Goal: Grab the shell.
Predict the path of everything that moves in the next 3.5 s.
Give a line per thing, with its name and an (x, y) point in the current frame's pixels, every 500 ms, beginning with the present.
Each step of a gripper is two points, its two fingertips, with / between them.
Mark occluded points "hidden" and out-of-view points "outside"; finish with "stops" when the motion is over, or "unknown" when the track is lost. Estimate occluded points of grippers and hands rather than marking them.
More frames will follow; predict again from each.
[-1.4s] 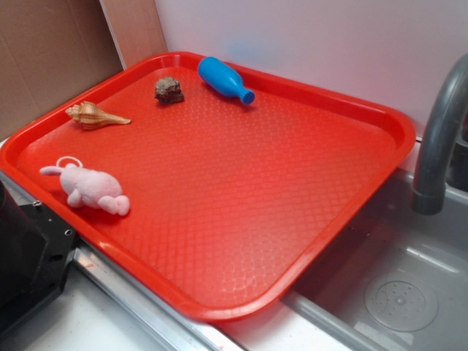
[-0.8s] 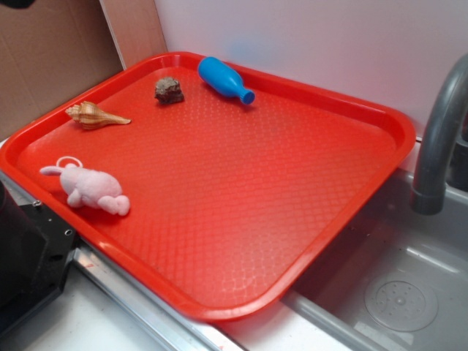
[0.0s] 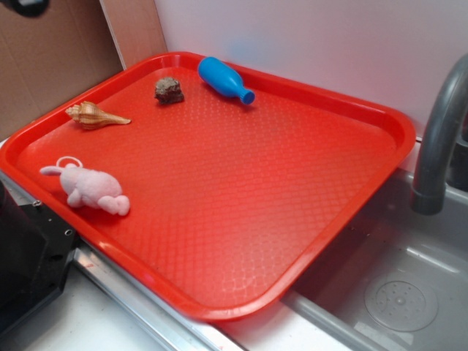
orange spiral seashell: (95, 116) (95, 116) (95, 116) (95, 116) (100, 115) (112, 111) (115, 113) (129, 56)
robot's right gripper: (17, 8)/(43, 19) (57, 19)/(63, 46) (64, 31)/(67, 59) (68, 32)/(64, 66) (80, 72)/(65, 101) (104, 97)/(87, 123) (105, 107)/(94, 125) (108, 48)/(102, 68)

